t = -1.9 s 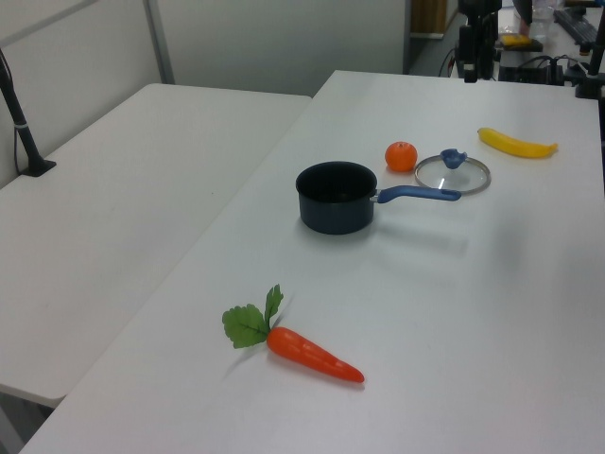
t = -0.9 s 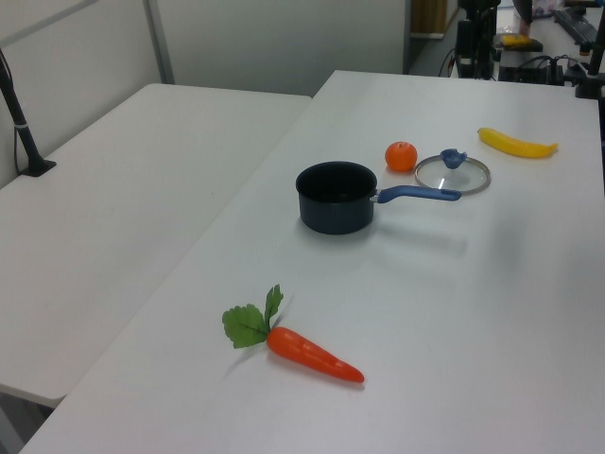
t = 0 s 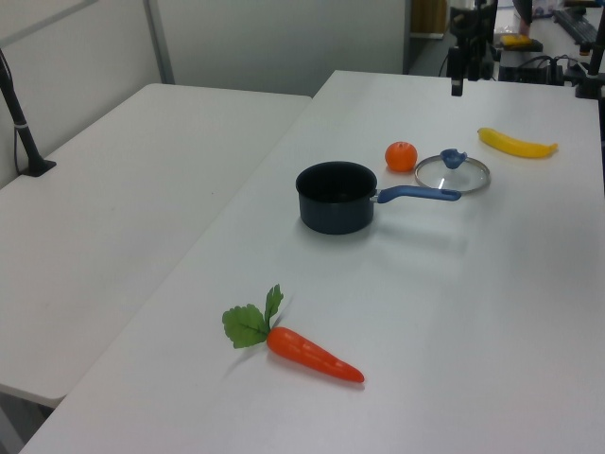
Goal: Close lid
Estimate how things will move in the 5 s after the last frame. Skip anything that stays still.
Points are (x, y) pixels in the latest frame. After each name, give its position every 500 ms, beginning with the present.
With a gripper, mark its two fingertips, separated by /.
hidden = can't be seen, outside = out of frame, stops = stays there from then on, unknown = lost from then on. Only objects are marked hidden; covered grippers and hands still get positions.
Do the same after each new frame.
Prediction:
glass lid with blue knob: (453, 173) (453, 173) (453, 173) (453, 173) (453, 173) (456, 163) (446, 128) (423, 125) (388, 145) (359, 156) (343, 164)
gripper: (473, 82)/(457, 96) (475, 113)/(455, 126) (459, 148)/(439, 161) (457, 154)/(439, 166) (461, 154)/(445, 164) (465, 144)/(451, 153) (456, 109)/(441, 116) (433, 107)/(414, 113) (402, 127)/(380, 132) (373, 137)/(349, 140) (358, 148)/(333, 149)

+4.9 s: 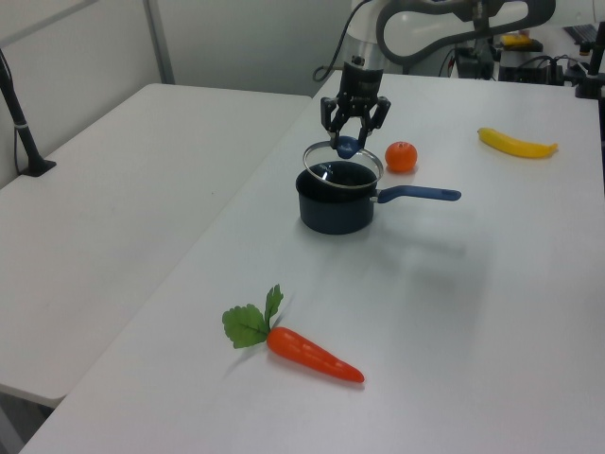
glass lid with blue knob: (343, 163) (341, 169) (339, 176) (341, 180) (349, 182) (355, 181) (358, 175) (350, 176) stops
dark blue saucepan: (344, 197) (345, 197) (348, 198) (354, 200) (357, 201) (359, 201) (358, 201) stops
gripper: (360, 146)/(335, 147) (355, 156)/(330, 157) (354, 159)/(329, 160) (357, 164)/(329, 166) (361, 167)/(337, 170) (369, 169)/(340, 172) (365, 168)/(342, 170) (358, 168)/(335, 168) (355, 171)/(332, 170) (357, 170)/(335, 170) (360, 172)/(334, 172)

